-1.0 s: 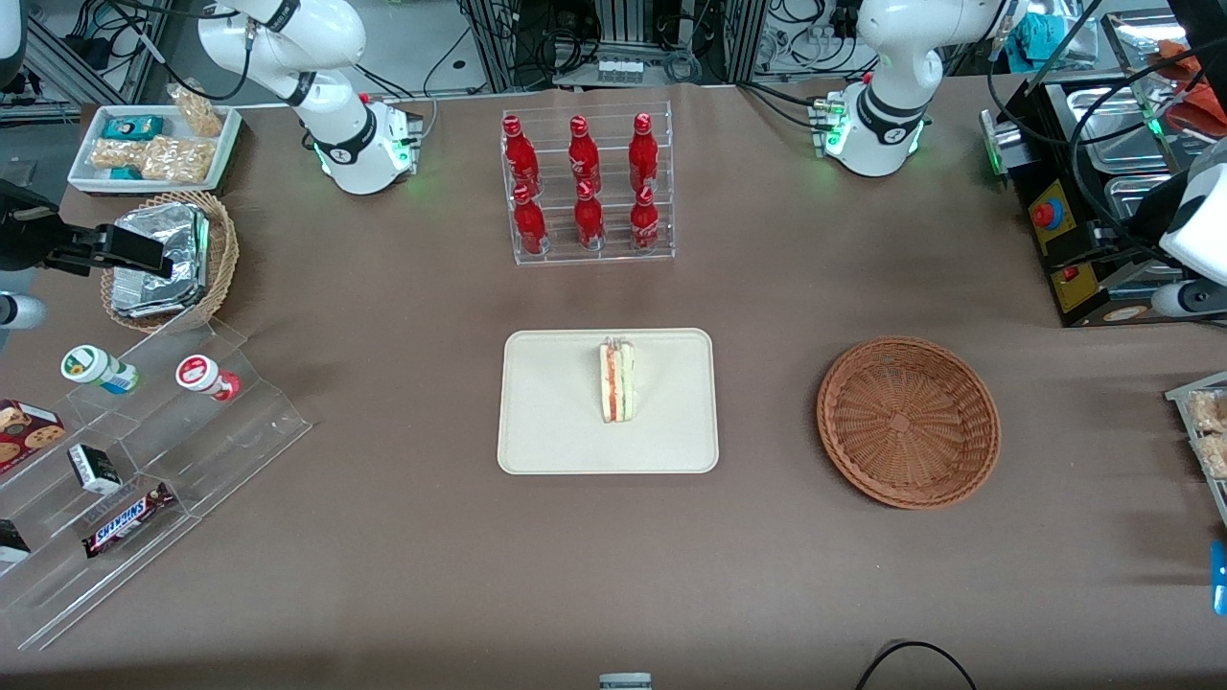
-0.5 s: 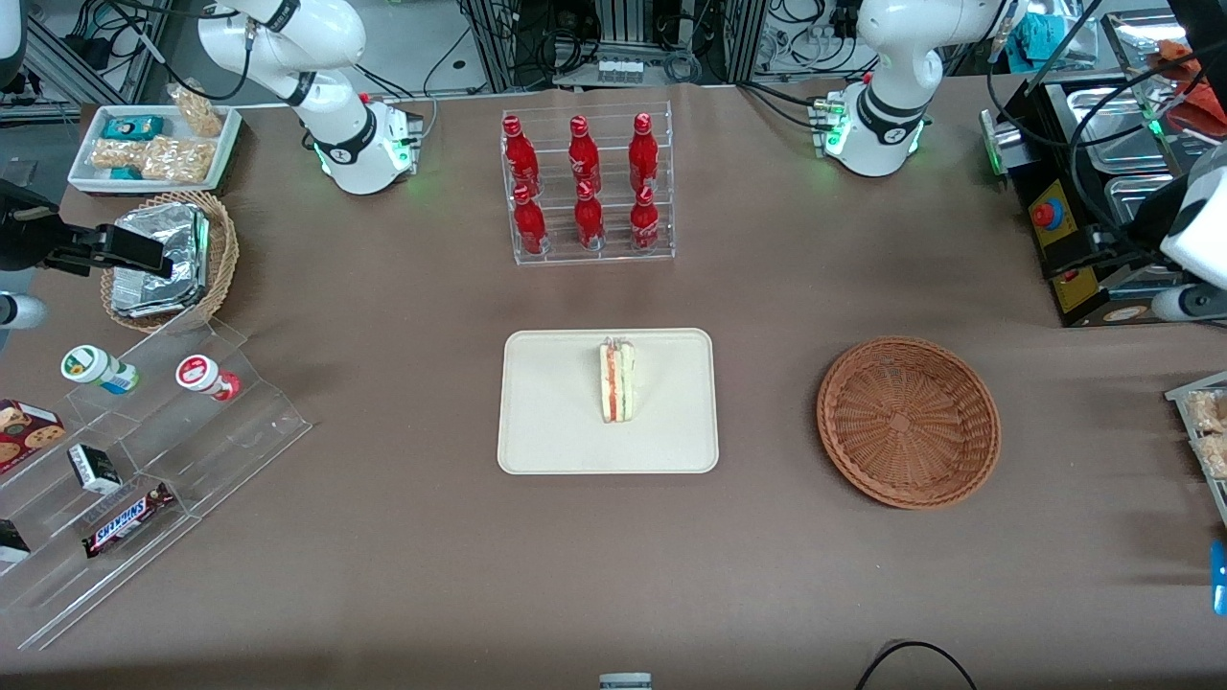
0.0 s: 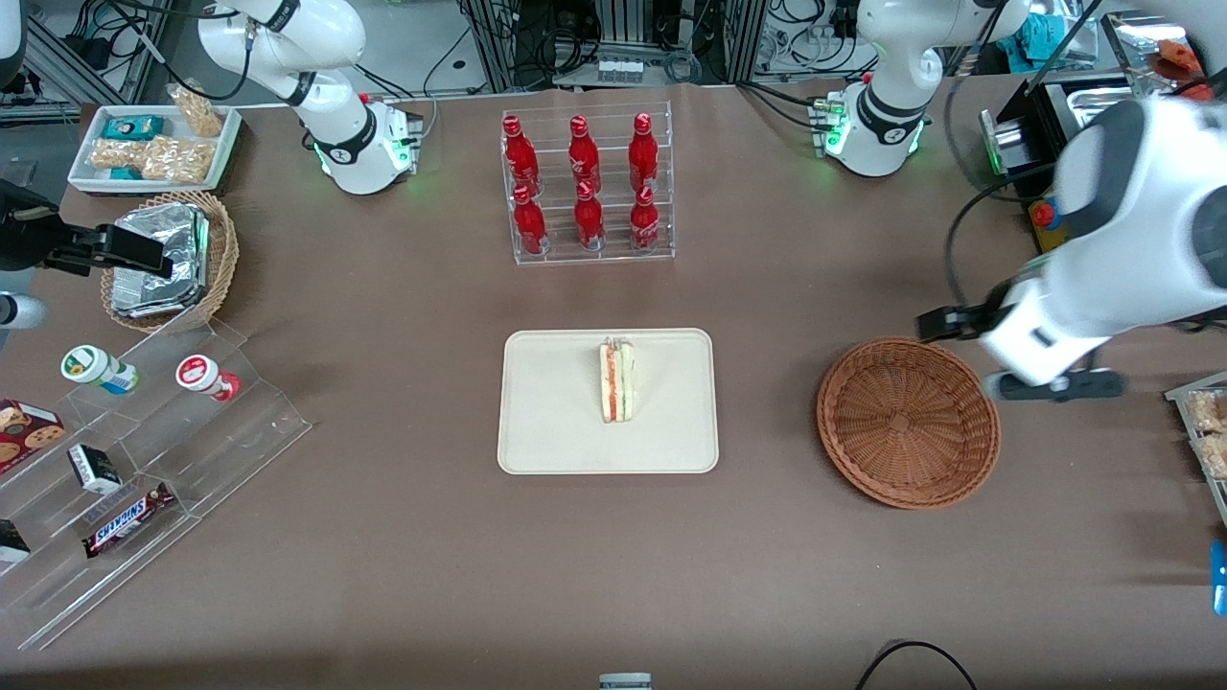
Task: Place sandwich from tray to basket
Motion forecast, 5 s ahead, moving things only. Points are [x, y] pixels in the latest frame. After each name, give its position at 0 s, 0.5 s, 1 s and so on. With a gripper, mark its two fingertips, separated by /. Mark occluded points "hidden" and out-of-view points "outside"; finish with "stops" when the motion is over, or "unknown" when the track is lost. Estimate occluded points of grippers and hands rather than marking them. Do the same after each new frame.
wrapped triangular sandwich: [617, 381] [617, 381] [617, 381] [617, 381] [617, 381] [618, 382] [622, 385] [638, 391] [795, 411] [891, 403] [907, 410]
gripper: [926, 336]/[995, 333] [834, 343]/[898, 347] [697, 342]/[755, 348] [625, 349]/[680, 349] [591, 369]/[642, 361] [597, 373]/[640, 362] [599, 366]/[632, 357] [624, 372]/[637, 368] [785, 380]/[794, 377] [891, 387]/[899, 383] [904, 397]/[910, 392]

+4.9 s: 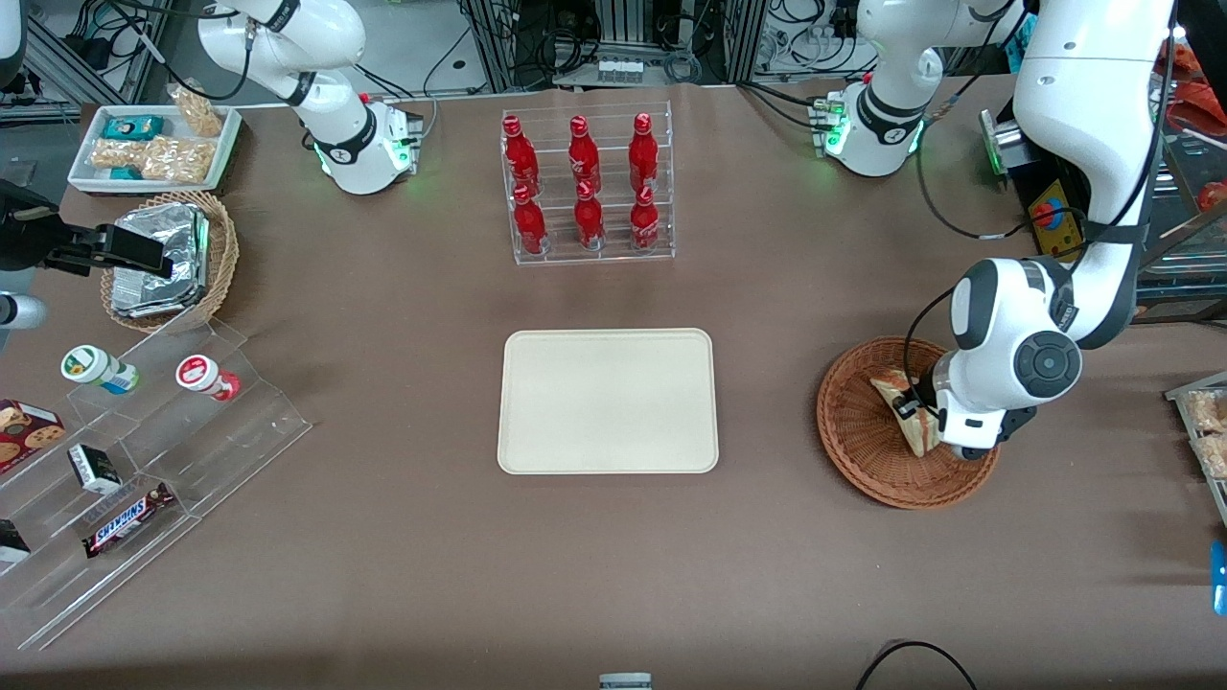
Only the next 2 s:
gripper: [904, 396]/[911, 391] [896, 409]/[920, 390] [944, 355]/[1004, 336] [1014, 280]/[1088, 261] [1050, 231]/[1128, 216]

